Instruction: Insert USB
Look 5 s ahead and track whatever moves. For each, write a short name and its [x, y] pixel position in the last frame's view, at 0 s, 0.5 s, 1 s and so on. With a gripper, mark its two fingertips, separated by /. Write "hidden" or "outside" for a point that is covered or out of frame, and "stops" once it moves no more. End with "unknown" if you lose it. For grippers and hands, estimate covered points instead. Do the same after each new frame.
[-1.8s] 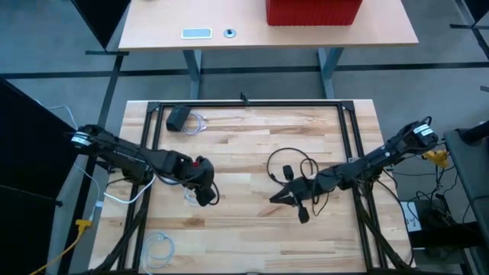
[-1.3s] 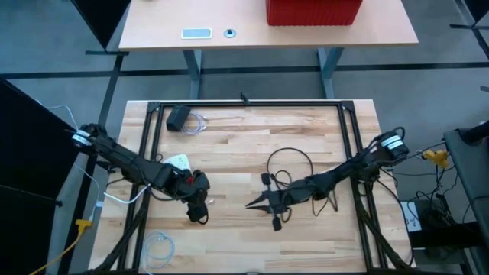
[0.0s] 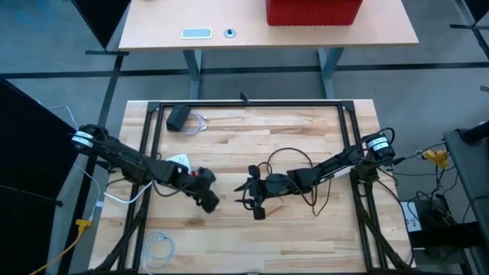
white coiled USB cable: hidden hidden hidden [205, 196] [206, 195] [208, 195] [212, 198] stops
left gripper: [197, 198]/[203, 188] [198, 195]/[203, 187] [199, 191]/[202, 186] [200, 188]/[202, 185] [202, 187]/[202, 184] [206, 189]/[206, 185] [214, 188]/[215, 185] [219, 192]/[220, 189] [214, 194]/[215, 191] [211, 194]/[210, 191] [210, 194]/[209, 191]
right gripper: [233, 191]/[234, 201] [234, 191]/[234, 201] [234, 192]/[235, 200] [235, 192]/[235, 200] [235, 192]/[235, 200] [235, 193]/[236, 201] [236, 197]/[237, 204] [234, 193]/[236, 199] [220, 190]/[221, 198] [209, 191]/[210, 200] [208, 191]/[208, 199]

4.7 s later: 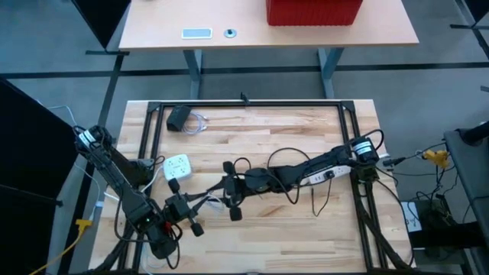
white coiled USB cable: [214, 202] [213, 201] [213, 200] [213, 200] [218, 196] [227, 195] [230, 199] stops
left gripper: [210, 195]/[209, 192] [209, 193]/[209, 190] [209, 192]/[209, 189] [209, 192]/[209, 189] [212, 199]/[211, 194] [215, 207]/[212, 198] [216, 201]/[211, 190] [223, 200]/[216, 188] [226, 197]/[220, 188] [228, 194]/[223, 188] [230, 192]/[226, 188]
right gripper: [207, 190]/[208, 199] [208, 192]/[208, 198] [208, 192]/[207, 198] [207, 192]/[207, 200] [211, 189]/[212, 192] [218, 186]/[219, 189] [223, 187]/[224, 190] stops

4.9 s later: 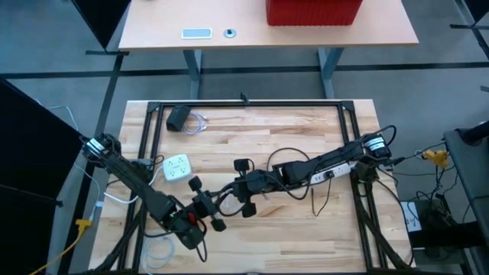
white coiled USB cable: [231, 201] [231, 201] [231, 201] [231, 200] [232, 201] [232, 203] [228, 205] [228, 207] [230, 210] [235, 212] [237, 210]
left gripper: [230, 192]/[226, 189] [231, 194]/[227, 187] [231, 192]/[228, 185] [231, 188]/[229, 183] [230, 186]/[229, 183] [223, 192]/[222, 189] [217, 200]/[215, 197] [217, 205]/[216, 202] [217, 205]/[216, 202] [217, 207]/[214, 201] [223, 204]/[221, 199]
right gripper: [225, 188]/[226, 191] [225, 187]/[226, 190] [225, 186]/[226, 189] [225, 186]/[226, 189] [226, 187]/[226, 190] [224, 189]/[225, 194] [217, 191]/[218, 201] [213, 200]/[215, 208] [216, 202]/[218, 205] [220, 203]/[221, 206] [222, 198]/[223, 201]

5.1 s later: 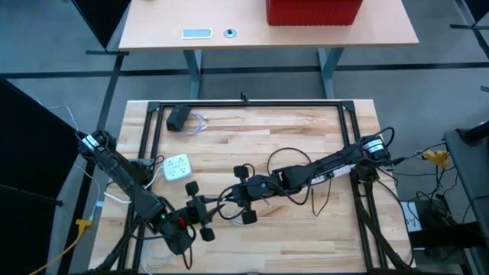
left gripper: [225, 204]/[222, 199] [223, 201]/[222, 199] [221, 202]/[220, 200] [210, 206]/[208, 203] [210, 209]/[209, 206] [214, 212]/[213, 209] stops
right gripper: [222, 197]/[223, 200] [224, 197]/[224, 200] [224, 197]/[225, 202] [223, 194]/[225, 204] [220, 197]/[222, 207] [217, 204]/[219, 213] stops

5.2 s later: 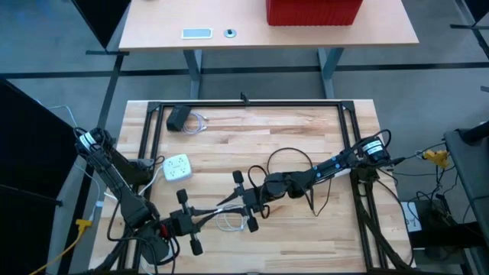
white coiled USB cable: [231, 217] [231, 217] [231, 217] [231, 217] [233, 217] [236, 218] [244, 222] stops
white square power strip: [176, 167] [176, 167] [176, 167] [176, 167] [176, 167] [176, 167] [176, 167] [176, 168] [177, 181] [175, 194] [174, 196]
left gripper: [218, 212]/[217, 209] [218, 212]/[217, 209] [218, 212]/[217, 209] [217, 213]/[216, 210] [213, 205]/[210, 197] [207, 191]/[203, 180] [192, 164]/[190, 153] [179, 160]/[181, 152] [179, 169]/[183, 161] [175, 187]/[180, 180] [172, 191]/[176, 184]
right gripper: [215, 205]/[218, 212] [217, 208]/[219, 212] [217, 208]/[219, 212] [218, 209]/[219, 212] [227, 206]/[228, 210] [237, 204]/[238, 208] [249, 204]/[250, 207] [250, 208]/[252, 211] stops

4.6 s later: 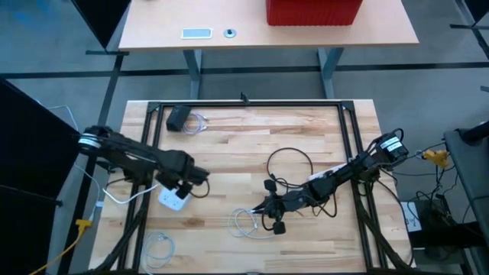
white square power strip: [174, 196] [174, 196] [189, 199] [211, 206] stops
left gripper: [173, 190]/[178, 183] [171, 192]/[176, 184] [183, 196]/[188, 187] [199, 202]/[206, 193] [200, 206]/[206, 195] stops
right gripper: [251, 210]/[253, 213] [252, 210]/[254, 213] [252, 211]/[254, 214] [252, 211]/[254, 214] [239, 215]/[241, 218] [231, 216]/[232, 219] [228, 213]/[229, 216] [229, 211]/[230, 214] [230, 209]/[231, 213] [230, 207]/[230, 213] [230, 205]/[230, 213]

